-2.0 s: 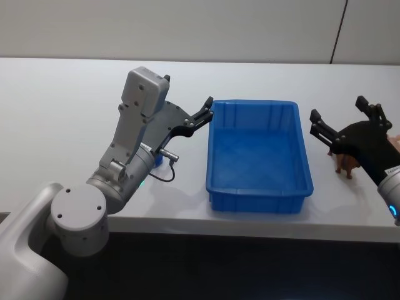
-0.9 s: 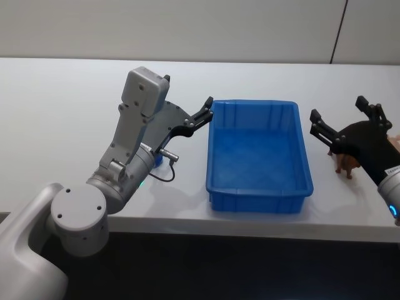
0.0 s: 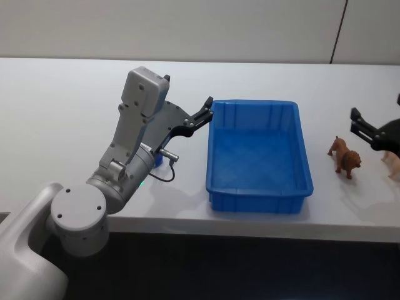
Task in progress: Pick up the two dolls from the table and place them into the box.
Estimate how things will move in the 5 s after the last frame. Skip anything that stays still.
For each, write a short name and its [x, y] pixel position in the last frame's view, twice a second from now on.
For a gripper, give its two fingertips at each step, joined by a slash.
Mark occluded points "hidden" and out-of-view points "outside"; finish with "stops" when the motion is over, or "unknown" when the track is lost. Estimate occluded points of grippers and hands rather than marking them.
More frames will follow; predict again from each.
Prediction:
pink toy pig: [396, 157] [396, 157] [396, 157] [396, 157] [396, 157] [394, 155] [391, 139] [369, 105] [322, 96] [280, 117] [273, 142]
robot's right gripper: [353, 115]/[397, 100] [378, 136]/outside [386, 153]/outside [381, 160]/outside [379, 164]/outside [385, 162]/outside [388, 147]/outside [367, 115]/[382, 111] [318, 105]/[332, 99] [272, 129]/[285, 121] [259, 144]/[285, 127]

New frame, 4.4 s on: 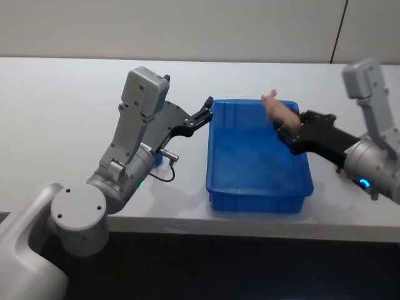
pink toy pig: [281, 112] [274, 137] [267, 162] [261, 181] stops
brown toy lion: [344, 157] [344, 157] [344, 157] [344, 157] [344, 156] [343, 156] [342, 149] [341, 132] [316, 106] [265, 148] [236, 159]
robot's right gripper: [278, 124]/[291, 116] [259, 143]/[282, 128] [279, 137]/[312, 118] [317, 141]/[353, 124] [336, 154]/[372, 139] [326, 162]/[360, 147] [328, 159]/[348, 150] [335, 140]/[350, 133] [308, 113]/[323, 105] [263, 125]/[279, 113] [249, 133]/[280, 111]

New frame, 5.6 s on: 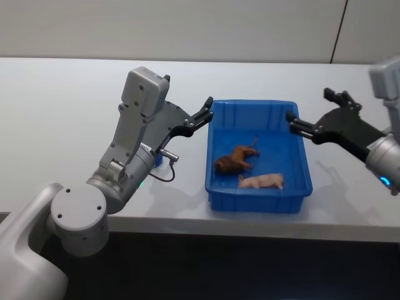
round blue toy: [151, 156] [151, 156] [151, 156] [151, 156] [151, 155] [150, 153] [148, 148] [153, 143] [189, 139] [225, 135] [246, 133]
robot's left gripper: [164, 80]/[204, 100] [155, 85]/[195, 105] [140, 111]/[178, 129] [134, 134]/[169, 148] [127, 138]/[160, 152] [125, 144]/[153, 155] [128, 145]/[148, 154] [137, 136]/[150, 142] [160, 108]/[171, 114] [209, 86]/[223, 96] [238, 74]/[265, 96]
robot's right gripper: [290, 116]/[325, 96] [309, 112]/[346, 92] [315, 110]/[352, 90] stops

